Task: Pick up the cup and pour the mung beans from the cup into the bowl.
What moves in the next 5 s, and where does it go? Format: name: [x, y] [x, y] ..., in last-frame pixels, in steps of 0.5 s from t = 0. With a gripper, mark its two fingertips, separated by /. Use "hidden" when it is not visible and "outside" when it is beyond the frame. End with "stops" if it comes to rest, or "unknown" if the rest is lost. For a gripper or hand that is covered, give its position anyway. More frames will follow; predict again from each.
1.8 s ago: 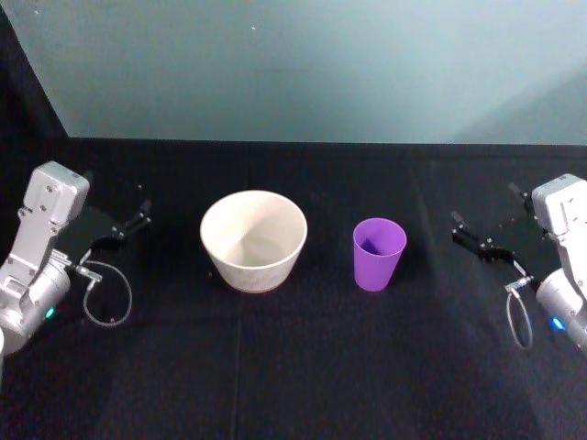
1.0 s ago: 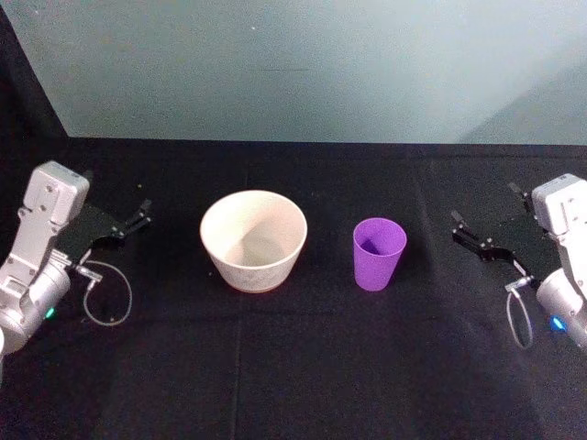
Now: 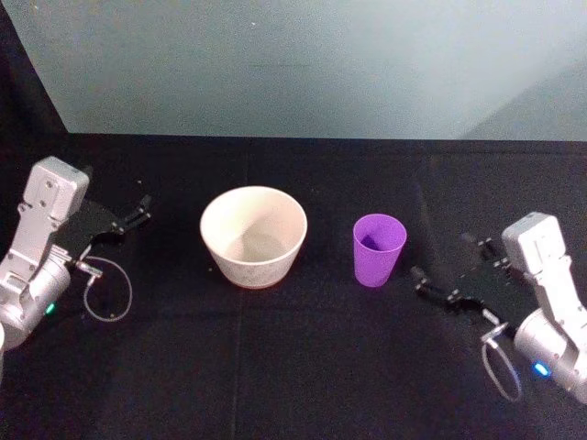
purple plastic cup: [378, 254] [378, 254] [376, 250] [378, 239] [379, 225] [380, 206] [381, 207] stops
robot's right gripper: [416, 273]/[464, 240] [364, 273]/[409, 243] [346, 259]/[391, 230] [350, 257]/[386, 233] [355, 221]/[390, 200] [354, 208]/[390, 188] stops

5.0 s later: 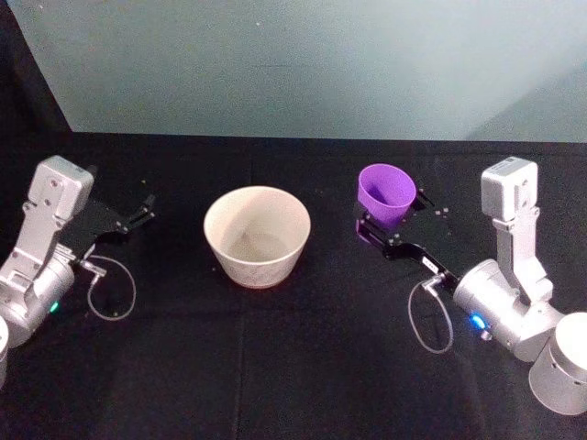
purple plastic cup: [383, 203] [380, 205] [380, 206] [380, 206] [367, 196] [342, 187] [316, 184] [289, 182] [281, 181] [280, 183] [277, 185]
green mung beans: hidden hidden hidden hidden [360, 202] hidden hidden hidden [277, 194] [273, 198] [266, 206]
robot's right gripper: [355, 208]/[391, 188] [355, 207]/[391, 188] [355, 207]/[391, 188] [355, 208]/[391, 188] [348, 204]/[383, 181] [313, 196]/[341, 160] [286, 201]/[300, 159] [278, 199]/[280, 156] [275, 201]/[267, 161] [274, 201]/[261, 164] [273, 202]/[257, 166]

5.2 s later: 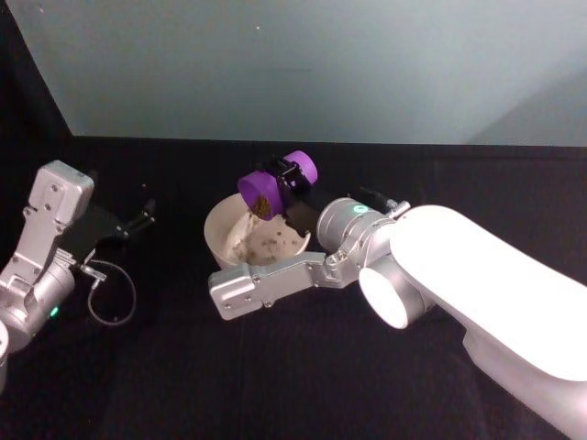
purple plastic cup: [276, 185] [276, 187] [275, 187] [274, 185] [273, 185] [272, 185] [271, 185] [271, 184] [271, 182] [309, 148] [351, 135]
green mung beans: [263, 211] [261, 227] [258, 235] [256, 236] [256, 238] [255, 241] [255, 244] [254, 247] stops
robot's right gripper: [272, 202]/[256, 166] [271, 205]/[255, 169] [273, 205]/[256, 169] [273, 206]/[256, 171] [273, 206]/[255, 171] [273, 206]/[255, 172] [274, 205]/[254, 171] [276, 200]/[248, 174] [277, 198]/[249, 172] [298, 163]/[312, 119] [330, 145]/[366, 110]

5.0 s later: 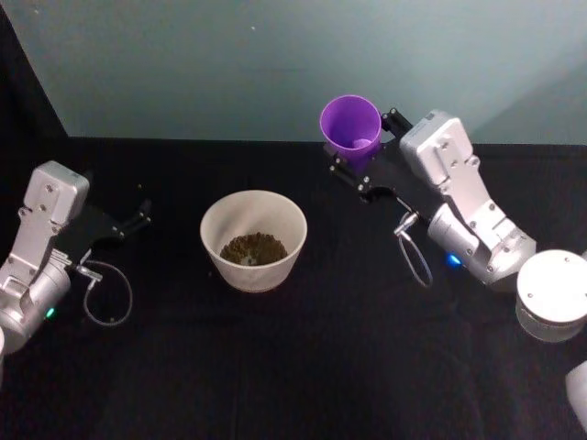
purple plastic cup: [351, 135] [357, 158] [364, 181] [368, 201] [366, 209] [364, 217] [362, 224] [358, 230] stops
robot's right gripper: [330, 145]/[366, 110] [330, 147]/[366, 112] [341, 171]/[375, 139] [341, 214]/[373, 189] [334, 226]/[365, 204] [336, 225]/[368, 204] [334, 227]/[377, 200] [345, 182]/[393, 152] [406, 160]/[458, 129] [411, 207]/[459, 179] [413, 207]/[461, 178]

